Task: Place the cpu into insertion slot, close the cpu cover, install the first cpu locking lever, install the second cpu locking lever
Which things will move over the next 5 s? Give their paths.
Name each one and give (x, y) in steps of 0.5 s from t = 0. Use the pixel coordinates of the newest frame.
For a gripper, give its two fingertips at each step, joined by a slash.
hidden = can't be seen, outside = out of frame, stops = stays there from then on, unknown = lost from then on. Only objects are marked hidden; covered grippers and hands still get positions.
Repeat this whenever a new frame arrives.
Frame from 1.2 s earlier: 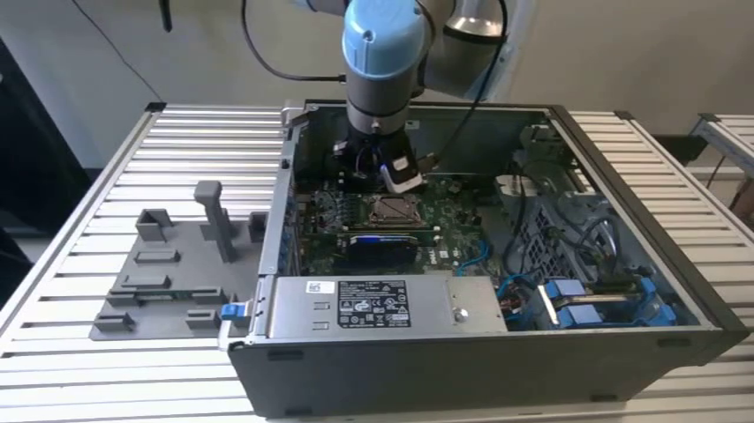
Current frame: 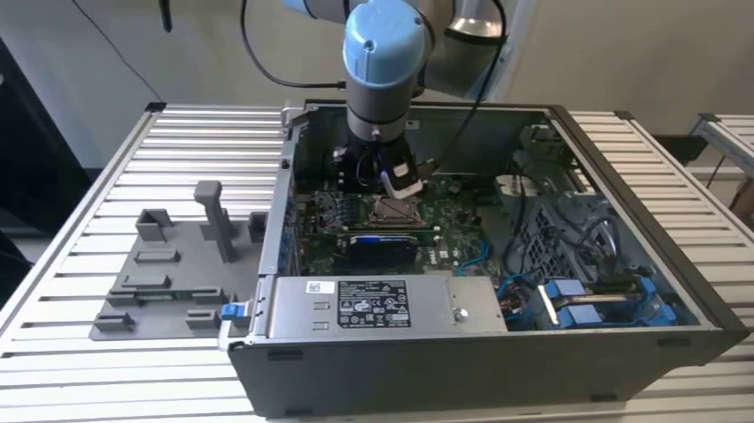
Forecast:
gripper: (371, 187)/(371, 187) (371, 188)/(370, 188) (371, 189)/(370, 189) (371, 189)/(371, 189) (372, 190)/(372, 190) (374, 191)/(374, 191) (376, 191)/(376, 191) (379, 192)/(378, 192) (381, 192)/(381, 192) stops

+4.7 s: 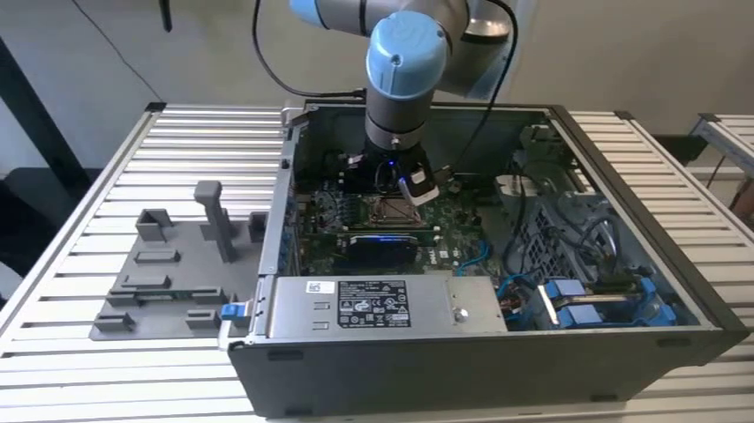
gripper: (384, 193)/(384, 193) (387, 193)/(386, 193) (389, 193)/(389, 193) (391, 193)/(391, 193) (394, 194)/(394, 194) (396, 194)/(396, 194) (398, 194)/(397, 194) (399, 193)/(398, 193) (399, 190)/(399, 190) stops

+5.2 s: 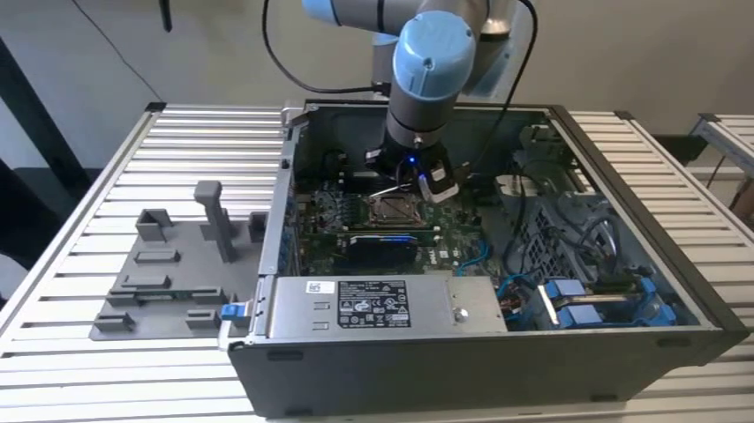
gripper: (400, 185)/(399, 185) (394, 181)/(394, 181) (384, 180)/(384, 180) (373, 181)/(373, 181) (372, 180)/(371, 180) (371, 182)/(371, 182) (371, 186)/(371, 186) stops

